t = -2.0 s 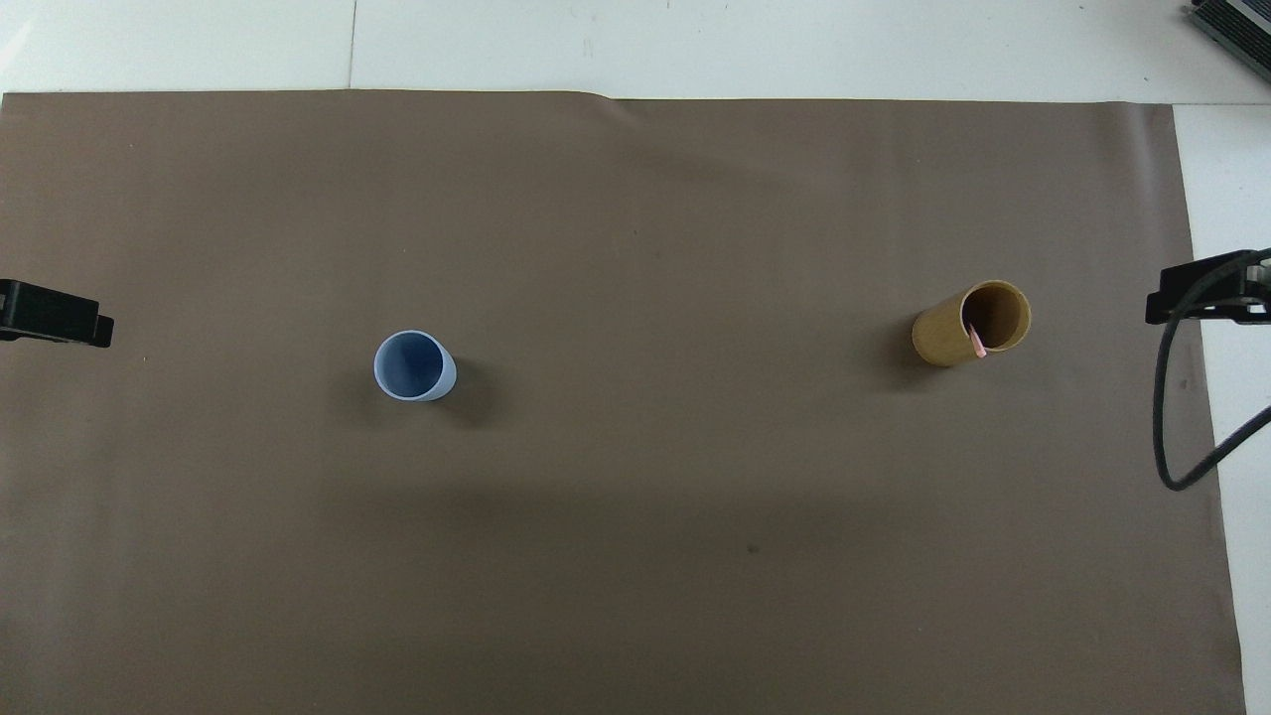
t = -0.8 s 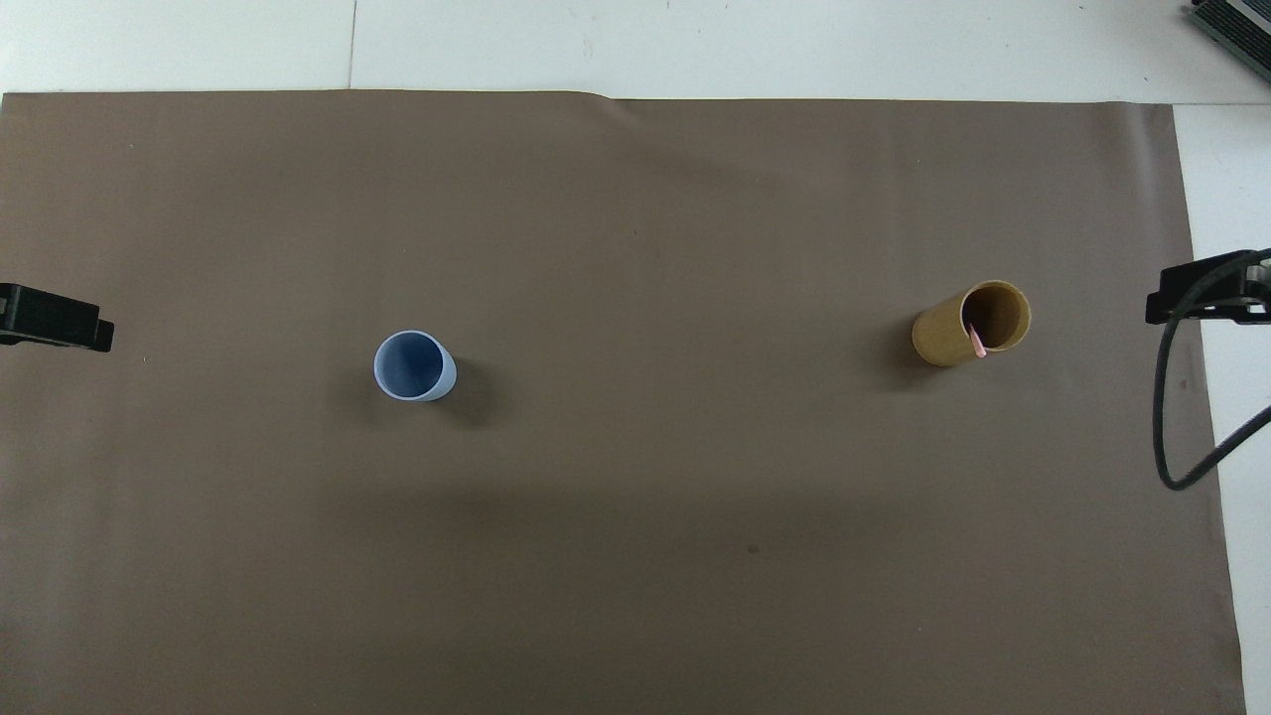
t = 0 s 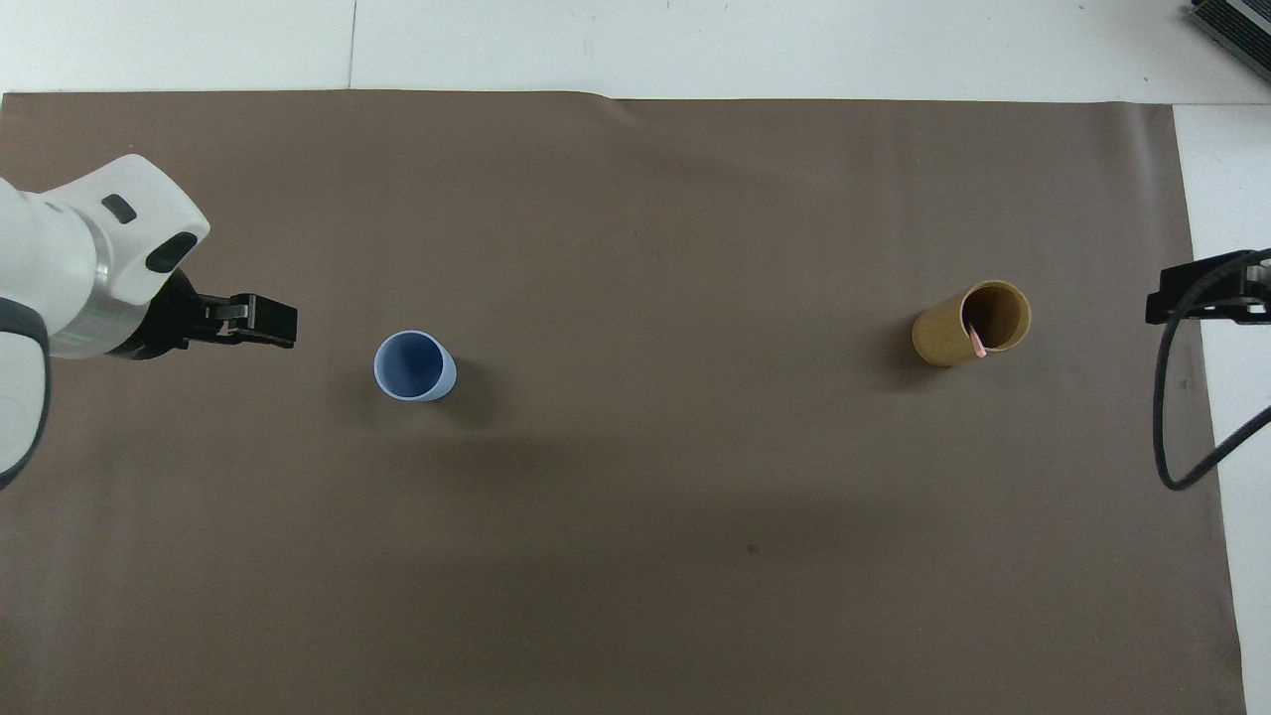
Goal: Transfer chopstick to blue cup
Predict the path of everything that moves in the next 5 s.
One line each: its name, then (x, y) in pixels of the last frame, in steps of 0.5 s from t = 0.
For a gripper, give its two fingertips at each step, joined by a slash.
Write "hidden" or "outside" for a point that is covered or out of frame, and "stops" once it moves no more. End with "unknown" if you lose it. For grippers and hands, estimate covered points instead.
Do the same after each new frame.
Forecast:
blue cup: (415, 367) (415, 367) (415, 367) (415, 367) (425, 363) (502, 342) (618, 368) (689, 400) stops
robot's left gripper: (286, 334)/(188, 336) (352, 350)/(267, 350) (403, 351)/(327, 348) (406, 353)/(348, 350) (390, 361)/(386, 361) (466, 344)/(462, 344) (590, 369)/(586, 369) (655, 402)/(651, 403) (667, 395)/(648, 397) (683, 377)/(607, 386) (547, 309)/(463, 319)
robot's right gripper: outside/(1157, 310) outside/(1157, 310) outside/(1157, 310) outside/(1157, 310) outside/(1157, 310) outside/(1165, 309) outside/(1166, 312) outside/(1166, 314) outside/(1167, 329) stops

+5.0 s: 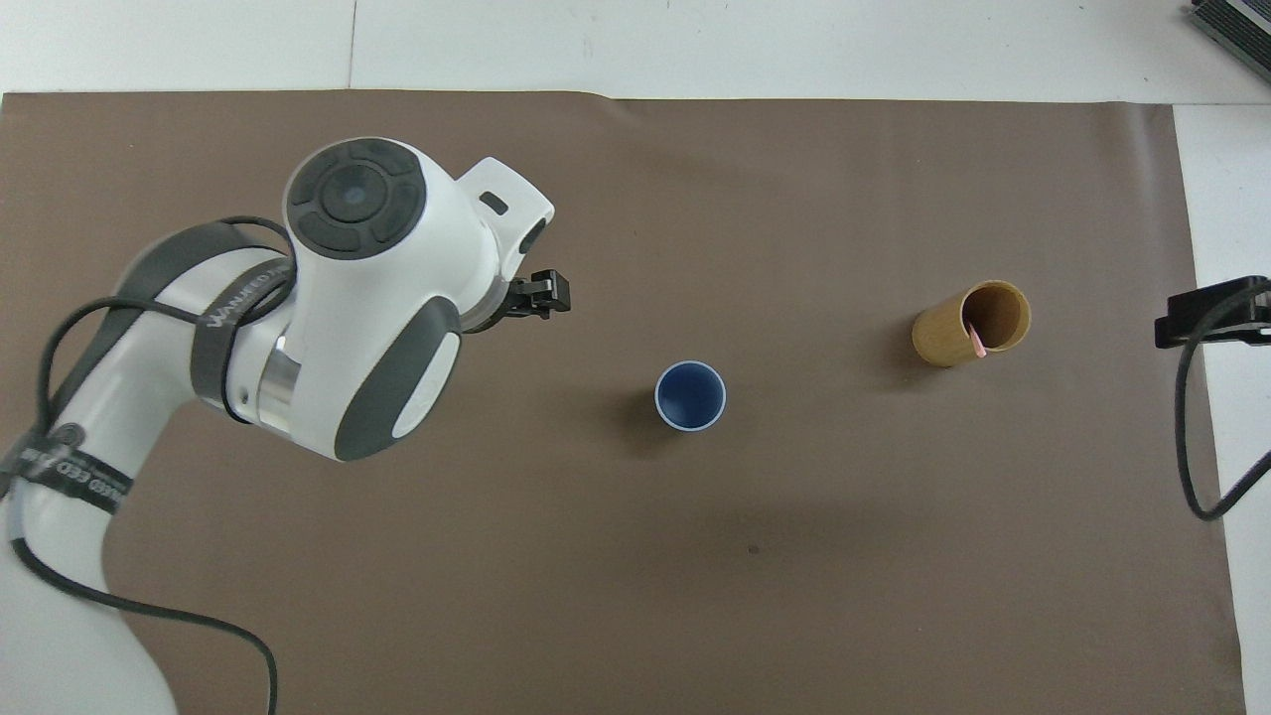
pink chopstick: (973, 336) (973, 336) (973, 336) (973, 336) (973, 336) (973, 336) (973, 336) (973, 336) (973, 334) (973, 326) (1000, 315)
robot's left gripper: (535, 305)/(450, 315) (320, 320)/(227, 320) (170, 365)/(70, 353) (60, 366)/outside (71, 360)/outside (78, 382)/outside (75, 394)/outside stops
robot's right gripper: outside/(1166, 334) outside/(1166, 334) outside/(1165, 335) outside/(1164, 335) outside/(1163, 337) (1183, 305)/(1076, 301) (1042, 332)/(957, 312) (1012, 360)/(951, 334) (990, 359)/(972, 348) (989, 352)/(983, 347) (1017, 342)/(1010, 336)

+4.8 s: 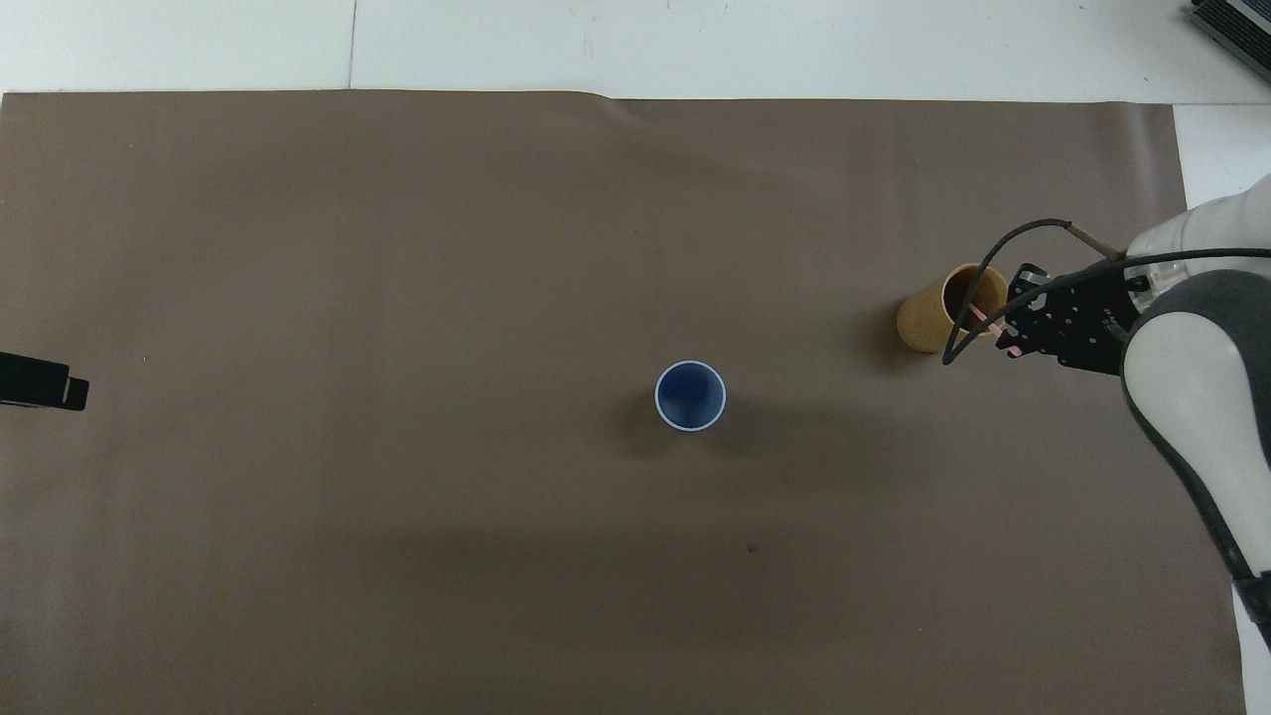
pink chopstick: (985, 322) (1014, 308) (981, 332) (803, 333) (691, 393) (695, 430) (708, 407) (706, 408) (693, 430) stops
robot's right gripper: (1008, 348)/(1001, 343) (1051, 335)/(1044, 328) (1018, 354)/(1012, 346) (807, 342)/(803, 332) (676, 404)/(670, 396) (701, 459)/(695, 452) (735, 426)/(728, 420) (720, 438)/(713, 433) (725, 452)/(697, 430) (793, 415)/(717, 366) (989, 369)/(888, 346)

